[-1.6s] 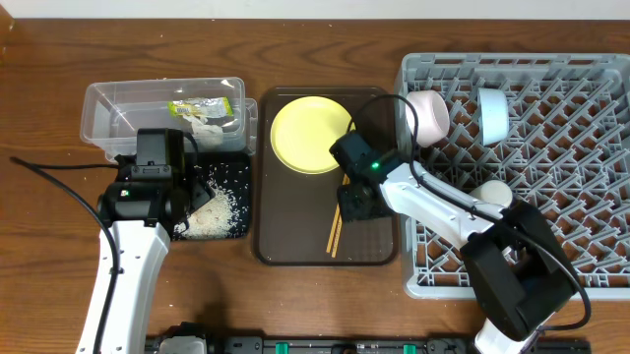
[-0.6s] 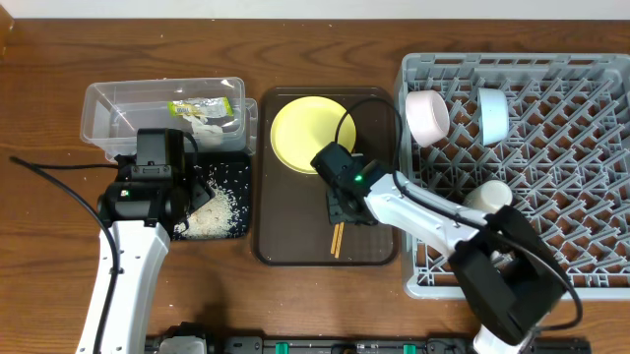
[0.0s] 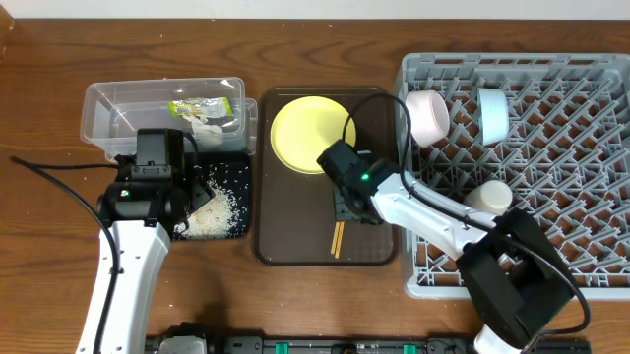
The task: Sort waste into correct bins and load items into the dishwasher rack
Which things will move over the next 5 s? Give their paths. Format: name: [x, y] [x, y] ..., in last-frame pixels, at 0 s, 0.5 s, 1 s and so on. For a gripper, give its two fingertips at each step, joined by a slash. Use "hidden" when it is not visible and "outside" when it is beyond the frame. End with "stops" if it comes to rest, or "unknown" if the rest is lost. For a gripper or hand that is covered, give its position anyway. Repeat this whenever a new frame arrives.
wooden chopstick: [345, 204] [344, 204] [344, 204] [341, 204] [340, 204] [340, 204] [364, 206] [376, 177] [456, 183] [446, 200] [437, 208]
wooden chopstick: [342, 199] [341, 199] [341, 199] [330, 196] stops
robot's right gripper: [346, 207]/[371, 205] [347, 212]/[373, 209] [345, 203]/[372, 201] [345, 209]/[372, 207] [336, 197]/[363, 195] [333, 204]/[356, 201] [366, 205]/[366, 205] [379, 174]/[379, 174] [456, 180]/[456, 180] [445, 187]/[460, 186] [377, 156]/[405, 147]

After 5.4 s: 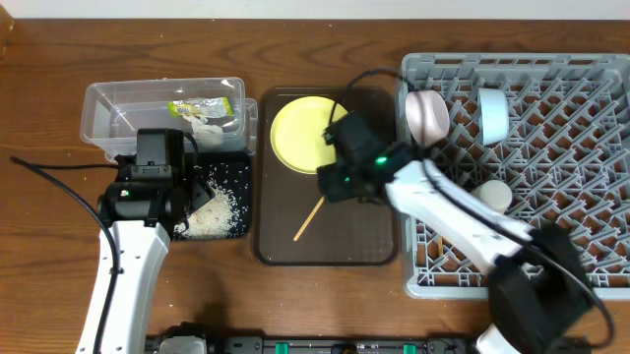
yellow plate: [313, 135] [313, 135] [308, 133] [305, 133] [305, 133] [305, 133] [305, 133] [326, 133] [361, 135] [410, 143] [478, 171]
wooden chopstick: [326, 196] [336, 200] [363, 190] [408, 187] [452, 197] [445, 205] [439, 205] stops
robot's right gripper: [322, 186]/[349, 180] [330, 198]/[344, 196] [360, 202]/[360, 202] [419, 178]/[419, 178] [456, 192]/[457, 191] [431, 169]/[455, 167] [343, 118]/[371, 107] [340, 142]/[357, 139] [365, 137]/[365, 137] [477, 127]/[477, 127] [543, 146]/[543, 146]

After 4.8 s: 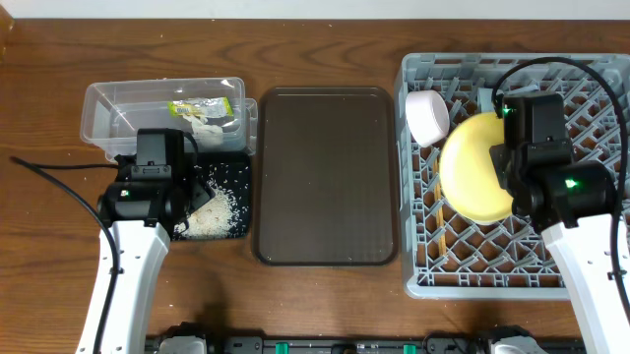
yellow plate: [481, 167] [470, 177] stops
robot's left gripper: [164, 211]/[197, 187] [164, 211]/[197, 187] [165, 209]/[199, 187] [188, 223]/[226, 212] [178, 233]/[218, 223] stops
robot's right gripper: [536, 145]/[536, 145] [526, 145]/[526, 145] [461, 147]/[501, 138] [486, 157]/[541, 162] [486, 183]/[543, 186] [483, 217]/[541, 221] [482, 223]/[539, 227] [484, 206]/[545, 202] [463, 207]/[524, 195] [452, 204]/[508, 193] [449, 207]/[505, 195]

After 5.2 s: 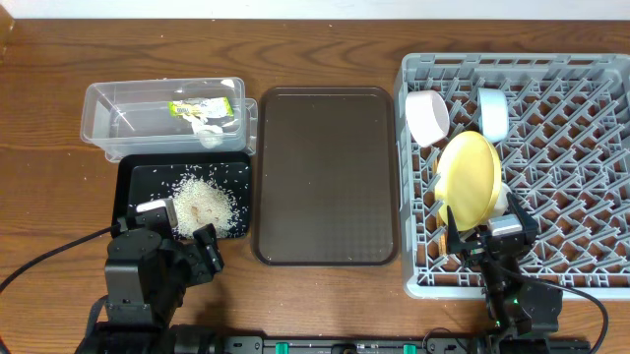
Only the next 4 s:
robot's left gripper: [174, 235]/[215, 226] [174, 235]/[215, 226] [175, 221]/[214, 213] [173, 203]/[211, 197] stops

